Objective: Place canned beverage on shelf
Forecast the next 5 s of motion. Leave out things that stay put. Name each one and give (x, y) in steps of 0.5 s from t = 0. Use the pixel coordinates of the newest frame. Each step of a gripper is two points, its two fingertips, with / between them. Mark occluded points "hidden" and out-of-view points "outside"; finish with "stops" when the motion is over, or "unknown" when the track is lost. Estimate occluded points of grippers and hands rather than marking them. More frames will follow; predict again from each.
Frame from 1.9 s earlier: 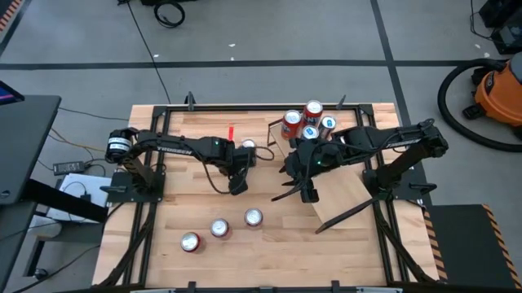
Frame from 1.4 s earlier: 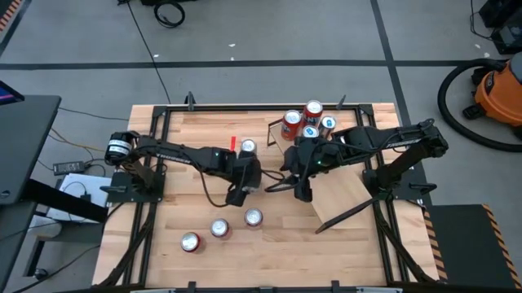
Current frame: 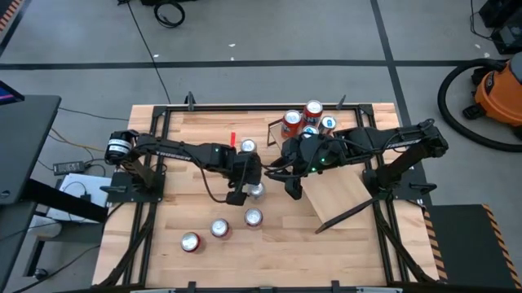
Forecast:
silver beverage can: (256, 192) (257, 192) (258, 187) (260, 181) (261, 181) hidden hidden (261, 181) stops
robot's left gripper: (253, 176)/(248, 197) (249, 179)/(247, 199) (254, 171)/(253, 192) (245, 161)/(245, 182) (220, 155)/(224, 173) (208, 147)/(216, 163) stops
robot's right gripper: (269, 176)/(271, 165) (269, 175)/(271, 164) (269, 173)/(271, 162) (270, 176)/(271, 164) (267, 186)/(267, 175) (258, 200)/(255, 187) (260, 191)/(254, 171) (261, 184)/(257, 165) (260, 183)/(256, 164) (260, 181)/(257, 162) (260, 188)/(256, 169)

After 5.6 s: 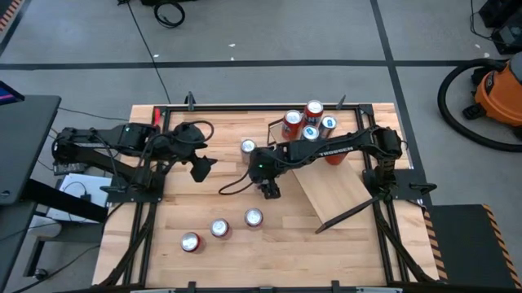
silver beverage can: (261, 181) (276, 177) (292, 173) (310, 172) (332, 173) (342, 171) (345, 171) (346, 170) stops
robot's right gripper: (258, 188)/(256, 172) (257, 186)/(258, 169) (271, 186)/(274, 169) (303, 169)/(313, 154) (329, 168)/(341, 157) (338, 167)/(350, 156) (340, 166)/(352, 155) (342, 167)/(353, 155) (342, 172)/(354, 157) (342, 167)/(353, 153) (338, 144)/(352, 131)

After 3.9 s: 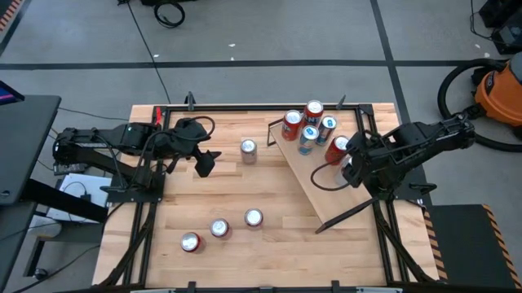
silver beverage can: (249, 151) (249, 151) (249, 151) (249, 151) (249, 151) (249, 151) (249, 151) (249, 151) (249, 151) hidden (253, 161)
robot's left gripper: (211, 138)/(221, 153) (211, 138)/(221, 153) (211, 138)/(222, 152) (211, 138)/(222, 152) (215, 143)/(225, 156) (237, 155)/(245, 169) (247, 134)/(252, 150) (250, 138)/(254, 153) (247, 141)/(254, 154) (245, 146)/(256, 153) (245, 151)/(259, 155)
robot's right gripper: (342, 170)/(353, 156) (343, 172)/(354, 157) (339, 149)/(352, 136) (341, 139)/(355, 130) (330, 119)/(343, 108) (301, 129)/(309, 113) (295, 141)/(301, 120) stops

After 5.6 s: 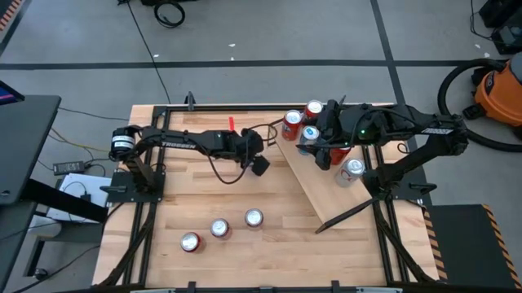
silver beverage can: (253, 162) (253, 164) (251, 167) (251, 168) (253, 172) (258, 181) (270, 179) (289, 172) (305, 174) stops
robot's left gripper: (251, 149)/(264, 160) (256, 153)/(260, 170) (249, 157)/(247, 175) (247, 158)/(247, 173) (245, 164)/(251, 177) (249, 174)/(256, 187) (263, 172)/(271, 186) (280, 162)/(288, 177) (298, 166)/(306, 181) (299, 165)/(306, 181) (300, 162)/(305, 180)
robot's right gripper: (296, 145)/(302, 124) (296, 147)/(302, 126) (296, 146)/(303, 125) (296, 143)/(304, 122) (296, 143)/(304, 122) (300, 147)/(307, 126) (313, 138)/(320, 118) (320, 133)/(328, 113) (338, 116)/(348, 98) (333, 167)/(332, 146) (317, 175)/(316, 154)

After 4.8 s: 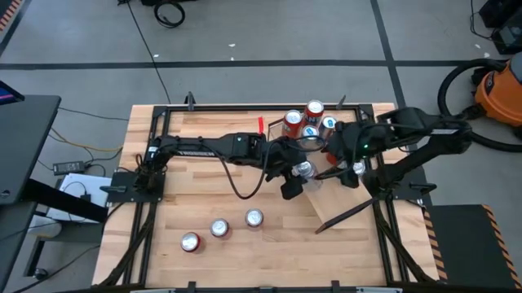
silver beverage can: (309, 176) (307, 174) (307, 174) (307, 175) (311, 173) (315, 172) (314, 176) (316, 179) (319, 178) stops
robot's left gripper: (300, 164)/(305, 181) (302, 162)/(306, 179) (302, 163)/(306, 181) (301, 163)/(305, 181) (302, 165)/(305, 184) (301, 169)/(305, 187) (298, 169)/(301, 187) (287, 169)/(290, 188) (287, 169)/(290, 187) (289, 168)/(293, 186) (291, 168)/(295, 186)
robot's right gripper: (323, 174)/(322, 152) (307, 176)/(308, 156) (304, 180)/(305, 160) (303, 178)/(305, 159) (306, 178)/(307, 160) (313, 177)/(315, 160) (315, 182)/(316, 164) (319, 183)/(319, 165) (320, 184)/(320, 167) (322, 187)/(320, 168) (323, 173)/(323, 152)

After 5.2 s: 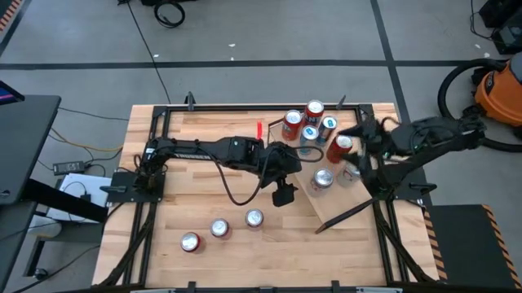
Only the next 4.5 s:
robot's left gripper: (293, 171)/(297, 189) (298, 176)/(301, 194) (298, 175)/(301, 194) (299, 176)/(302, 194) (300, 177)/(302, 195) (299, 177)/(301, 195) (305, 177)/(308, 196) stops
robot's right gripper: (332, 155)/(336, 135) (351, 125)/(366, 115) (358, 128)/(376, 121) (353, 141)/(369, 135) (348, 149)/(361, 142) (348, 149)/(362, 142) (346, 147)/(360, 140) stops

